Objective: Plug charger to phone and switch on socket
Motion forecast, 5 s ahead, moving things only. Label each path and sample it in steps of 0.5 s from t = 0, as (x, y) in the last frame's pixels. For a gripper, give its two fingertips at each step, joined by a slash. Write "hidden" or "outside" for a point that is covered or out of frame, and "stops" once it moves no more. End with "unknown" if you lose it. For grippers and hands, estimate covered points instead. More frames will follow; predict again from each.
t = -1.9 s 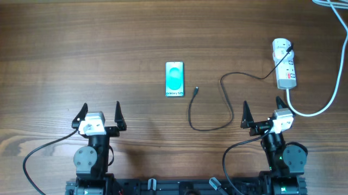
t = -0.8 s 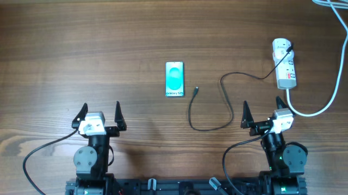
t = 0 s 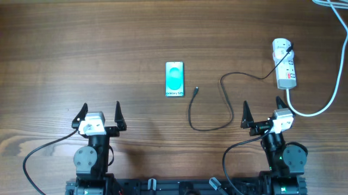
robot's left gripper: (87, 104)/(117, 103) (101, 97)/(128, 101) (123, 72)/(145, 75) (132, 82)/(158, 78) (138, 81)/(165, 79) (138, 81)/(165, 79) (137, 87)/(165, 82) (144, 94)/(170, 88) (148, 81)/(175, 74) (150, 75)/(177, 69) (155, 78)/(180, 74)

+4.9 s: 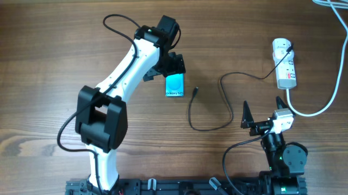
robot's left gripper: (154, 78)/(179, 73) (161, 77)/(185, 75) (162, 77)/(186, 76) (163, 79)/(187, 78) (163, 79)/(187, 78) (164, 78)/(187, 77) (165, 78)/(186, 77) (164, 80)/(187, 80) (166, 80)/(185, 80) (167, 81)/(184, 80) (170, 81)/(188, 79)

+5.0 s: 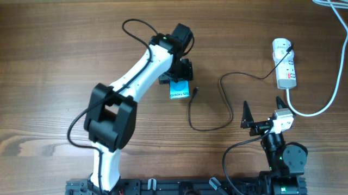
blue-screen smartphone: (179, 80) (186, 76) (185, 64) (178, 56) (173, 49) (173, 50) (173, 50) (172, 53) (170, 51) stops
robot's left gripper: (170, 81)/(188, 79) (180, 80)/(196, 73) (182, 71)/(191, 57) (176, 59)/(178, 41) (173, 57)/(175, 39) (173, 57)/(175, 39) (172, 59)/(175, 40) (170, 62)/(174, 42) (168, 60)/(171, 40) stops
robot's right gripper: (245, 102)/(275, 97) (245, 102)/(275, 97) (245, 102)/(275, 97) (245, 102)/(275, 97) (245, 102)/(275, 97) (245, 102)/(275, 97) (245, 102)/(275, 97) (245, 102)/(275, 97) (245, 102)/(275, 97) (245, 102)/(275, 97) (249, 99)/(256, 103)

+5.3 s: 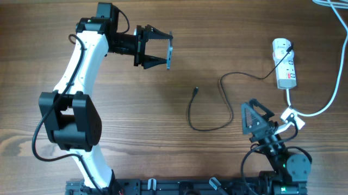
robot's left gripper: (168, 59)/(171, 39) (168, 59)/(171, 39) (168, 59)/(171, 39) (168, 59)/(171, 39) (168, 59)/(171, 39) (168, 61)/(172, 41) (170, 63)/(174, 43) (170, 63)/(175, 43) stops
robot's right gripper: (243, 104)/(250, 99) (230, 103)/(251, 95) (216, 91)/(230, 84) (186, 94)/(216, 86) (166, 87)/(195, 81) (163, 61)/(191, 58) (163, 56)/(184, 56) (167, 56)/(182, 56) (166, 58)/(180, 59) (168, 57)/(179, 58) (173, 56)/(177, 57)

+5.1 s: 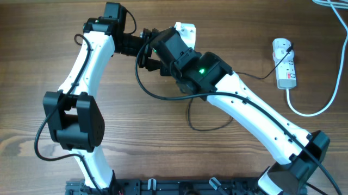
blue-screen smartphone: hidden hidden hidden (171, 53) (170, 53) (159, 56) (145, 59) (130, 65) (119, 72) stops
robot's left gripper: (172, 64)/(177, 44) (171, 68)/(178, 39) (172, 64)/(177, 41) (174, 60)/(177, 43) (175, 56)/(177, 47) (176, 52)/(176, 51) (162, 54)/(163, 54) (117, 63)/(117, 63) (113, 65)/(113, 65) stops
robot's right gripper: (173, 56)/(177, 57) (175, 57)/(176, 57) (180, 51)/(180, 52) (179, 57)/(179, 58) (175, 55)/(175, 56) (171, 38)/(187, 66) (231, 56)/(262, 70) (201, 75)/(225, 83) (191, 87)/(203, 91) (189, 95)/(201, 98) (190, 95)/(199, 98)

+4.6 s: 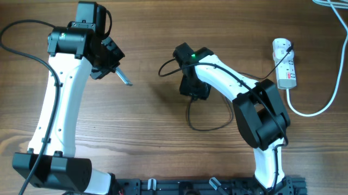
blue-screen smartphone: (119, 72) (119, 72) (119, 71) (121, 66) (143, 35) (170, 36) (179, 40) (182, 43) stops
robot's left gripper: (113, 65)/(113, 65) (113, 65)/(113, 65) (113, 65)/(113, 65) (113, 65)/(113, 65) (144, 30)/(144, 30) (168, 30)/(168, 30) (184, 41)/(185, 41) (183, 40)/(183, 40) stops
robot's right gripper: (189, 95)/(201, 98) (191, 96)/(198, 98) (193, 96)/(196, 97) (194, 97)/(194, 97) (195, 93)/(195, 93) (187, 97)/(188, 97) (183, 91)/(183, 91) (184, 89)/(184, 89) (184, 89)/(184, 89) stops

